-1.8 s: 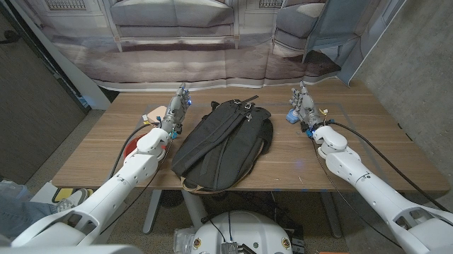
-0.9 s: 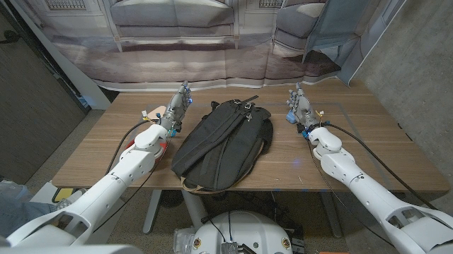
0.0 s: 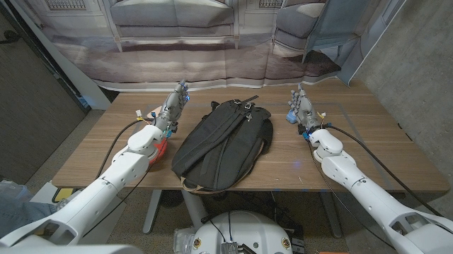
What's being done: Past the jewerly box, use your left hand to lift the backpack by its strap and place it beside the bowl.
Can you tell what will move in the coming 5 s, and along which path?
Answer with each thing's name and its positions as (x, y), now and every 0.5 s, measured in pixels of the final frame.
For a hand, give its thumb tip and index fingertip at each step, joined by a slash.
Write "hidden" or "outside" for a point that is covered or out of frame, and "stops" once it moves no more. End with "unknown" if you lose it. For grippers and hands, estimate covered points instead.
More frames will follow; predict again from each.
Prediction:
left robot hand: (183, 80)/(186, 83) (181, 81)/(185, 84) (182, 82)/(186, 84) (183, 82)/(186, 85) (183, 83)/(186, 85) (184, 85)/(187, 86) (185, 86)/(188, 87) (185, 88)/(188, 87) (184, 90)/(188, 88) (182, 92)/(185, 89) (181, 94)/(184, 90)

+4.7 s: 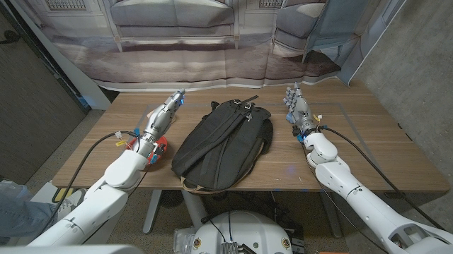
left robot hand: (180, 92)/(184, 90) (182, 95)/(185, 91) (183, 97)/(186, 92) (186, 101)/(187, 93) (191, 105)/(191, 95) (196, 110)/(194, 97) (200, 113)/(195, 99) (204, 118)/(197, 102) (208, 121)/(199, 104) (211, 124)/(200, 106) (212, 127)/(200, 107)

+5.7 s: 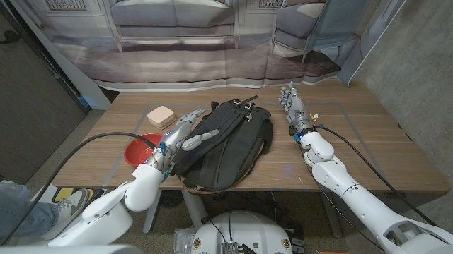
left robot hand: (218, 131)/(205, 110) (223, 135)/(210, 113) (225, 138)/(211, 115) (226, 140)/(211, 117) (227, 142)/(212, 119) (228, 145)/(213, 122) (230, 147)/(215, 125) (230, 149)/(216, 126) (232, 151)/(219, 128) (234, 153)/(221, 130) (234, 155)/(223, 132)

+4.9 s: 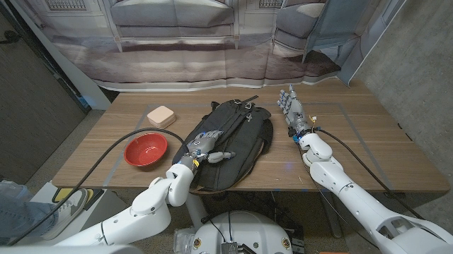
black backpack: (223, 145) (223, 146) (224, 147) (226, 149) (233, 153) (239, 157) (240, 157) (241, 156) (241, 154) (242, 152) (244, 150)
left robot hand: (235, 155)/(222, 132) (231, 155)/(226, 134) (226, 152)/(228, 134) (220, 149)/(229, 135) (218, 149)/(228, 136) (217, 147)/(228, 136) (217, 144)/(228, 133) (218, 139)/(229, 128) (219, 135)/(229, 122) (219, 130)/(229, 116) (220, 125)/(230, 111)

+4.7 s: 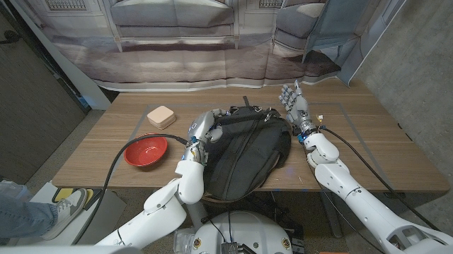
black backpack: (243, 152) (244, 150) (246, 147) (246, 146) (247, 145) (248, 142) (248, 140) (248, 138) (248, 135) (248, 133) (248, 130)
left robot hand: (219, 128)/(230, 114) (220, 123)/(230, 109) (221, 119)/(230, 104) (219, 115)/(228, 99) (217, 111)/(226, 94) (216, 101)/(226, 84) (216, 94)/(226, 76) (216, 88)/(226, 68) (215, 80)/(226, 59) (215, 71)/(226, 50) (214, 63)/(225, 41)

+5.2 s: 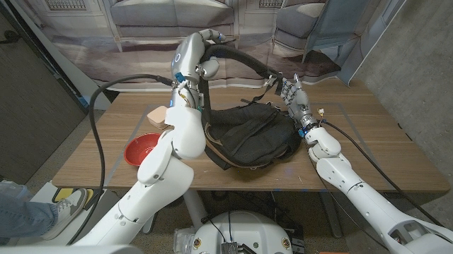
black backpack: (248, 128) (248, 126) (248, 123) (247, 118) (245, 114) (245, 111) (244, 109) (241, 108) (237, 107) (234, 107) (229, 108)
left robot hand: (214, 59)/(224, 38) (213, 51)/(224, 29) (212, 41)/(223, 19) (212, 29)/(221, 6) (216, 17)/(224, 0) (219, 10)/(226, 0) (222, 2)/(228, 0) outside outside outside outside

